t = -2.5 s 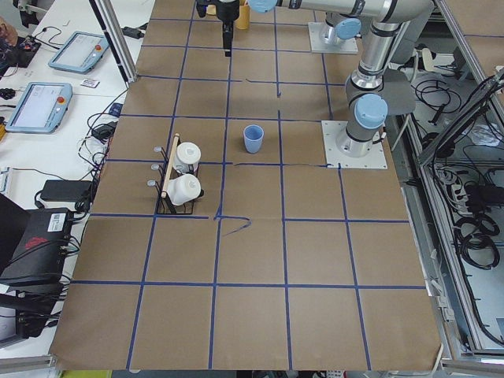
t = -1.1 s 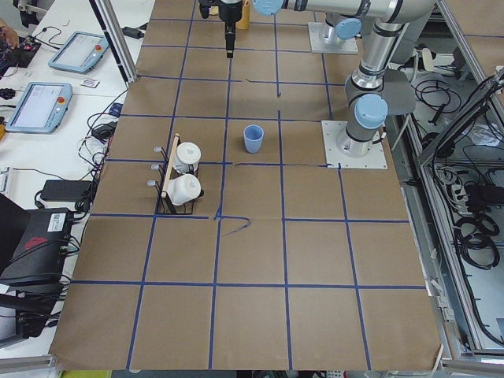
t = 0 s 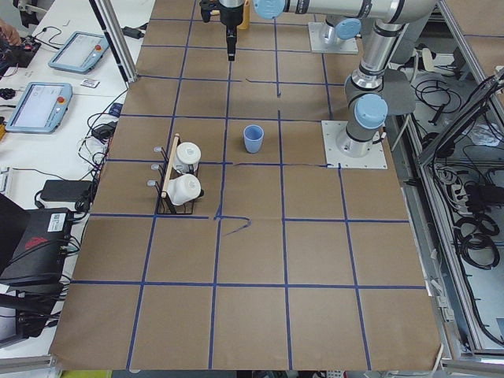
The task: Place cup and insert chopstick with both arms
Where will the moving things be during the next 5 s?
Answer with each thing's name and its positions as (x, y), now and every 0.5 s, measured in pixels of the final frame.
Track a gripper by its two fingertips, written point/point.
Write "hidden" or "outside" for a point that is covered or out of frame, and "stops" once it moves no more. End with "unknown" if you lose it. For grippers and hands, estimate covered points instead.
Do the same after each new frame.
light blue cup: (253, 139) (253, 139) (253, 139) (253, 139) (246, 126) (244, 110) (258, 87) (268, 71) stops
left gripper: (232, 61)/(232, 57) (239, 85)/(239, 82) (247, 109)/(247, 106) (255, 134)/(255, 130) (247, 121)/(247, 117) (243, 103)/(243, 100) (257, 80)/(256, 78) (265, 64)/(264, 62) (259, 65)/(258, 62) (250, 62)/(250, 59) (243, 60)/(243, 57)

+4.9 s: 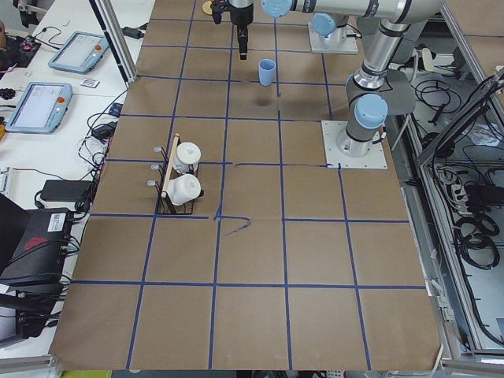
pink chopstick: hidden hidden hidden hidden hidden hidden (267, 19) (269, 33) (270, 46) (268, 52) (269, 55)
right gripper: outside outside outside outside outside outside outside outside (281, 31)/(280, 29) (277, 37)/(277, 35) (273, 39)/(272, 37)

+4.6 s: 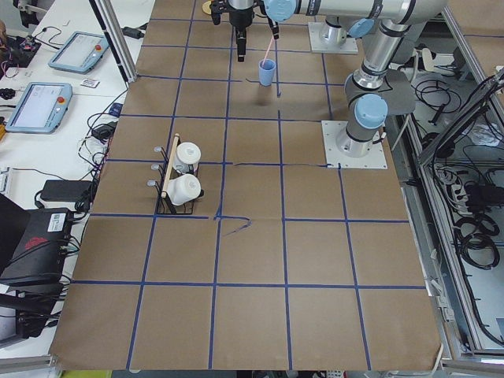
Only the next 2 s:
pink chopstick: (268, 53) (270, 56) (272, 58) stops
right gripper: (276, 39)/(276, 37) (271, 39)/(271, 37) (266, 40)/(266, 37) (261, 40)/(261, 37) (244, 35)/(244, 32)

